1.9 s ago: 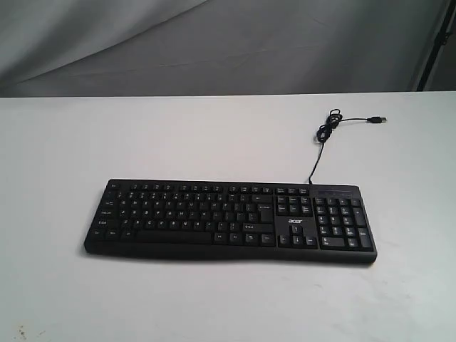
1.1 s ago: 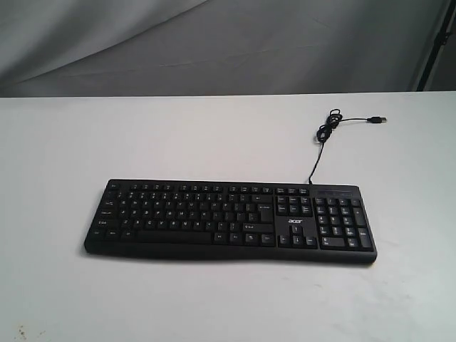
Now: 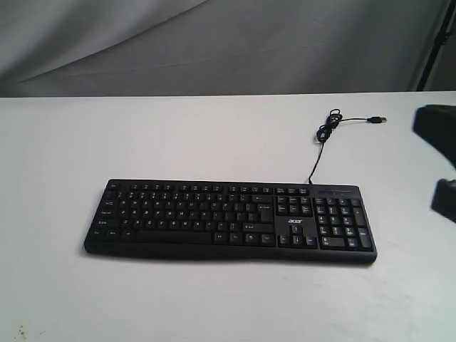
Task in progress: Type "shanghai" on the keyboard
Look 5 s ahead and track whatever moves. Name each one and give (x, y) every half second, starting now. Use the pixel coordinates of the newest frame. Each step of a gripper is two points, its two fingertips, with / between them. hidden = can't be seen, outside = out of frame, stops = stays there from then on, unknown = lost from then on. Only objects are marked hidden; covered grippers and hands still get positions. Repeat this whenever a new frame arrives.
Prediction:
robot's right gripper: (414, 118)/(414, 118) (220, 255)/(220, 255) (147, 219)/(147, 219) (95, 188)/(95, 188) (118, 189)/(118, 189) (128, 208)/(128, 208) (132, 211)/(132, 211) (132, 211)/(132, 211) (157, 200)/(157, 200) (175, 205)/(175, 205) (175, 207)/(175, 207)

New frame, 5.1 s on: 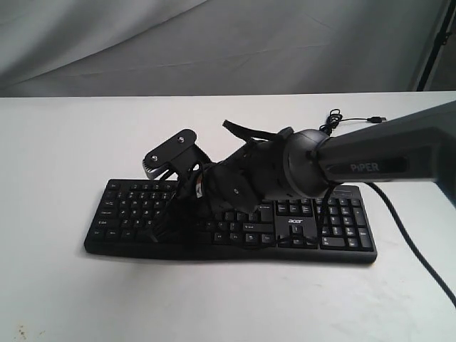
robot's right gripper: (177, 207)/(177, 207) (180, 211)/(180, 211) (171, 198)/(171, 198) (115, 205)/(115, 205) (117, 211)/(117, 211) (120, 209)/(120, 209) (123, 212)/(123, 212) (150, 202)/(150, 202) (182, 215)/(182, 215) (181, 218)/(181, 218) (181, 221)/(181, 221)

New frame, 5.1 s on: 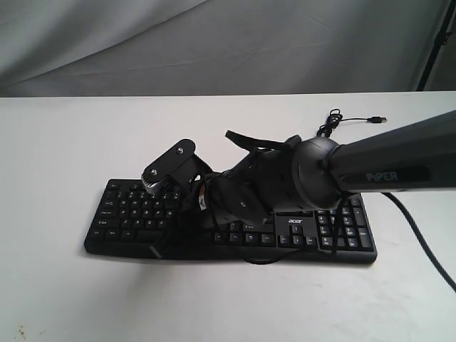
robot's right gripper: (180, 218)/(180, 218) (166, 203)/(166, 203) (168, 208)/(168, 208) (169, 210)/(169, 210) (177, 210)/(177, 210) (178, 205)/(178, 205) (179, 210)/(179, 210) (172, 201)/(172, 201) (118, 198)/(118, 198) (119, 205)/(119, 205) (116, 210)/(116, 210)

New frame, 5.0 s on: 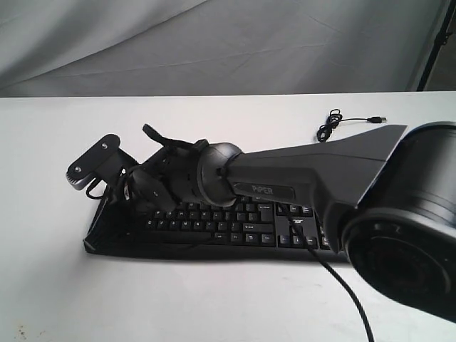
robot's right gripper: (116, 210)/(116, 210) (131, 199)/(131, 199) (197, 198)/(197, 198) (197, 200)/(197, 200) (202, 198)/(202, 198) (203, 191)/(203, 191) (236, 190)/(236, 190) (270, 212)/(270, 212) (305, 197)/(305, 197) (417, 156)/(417, 156) outside

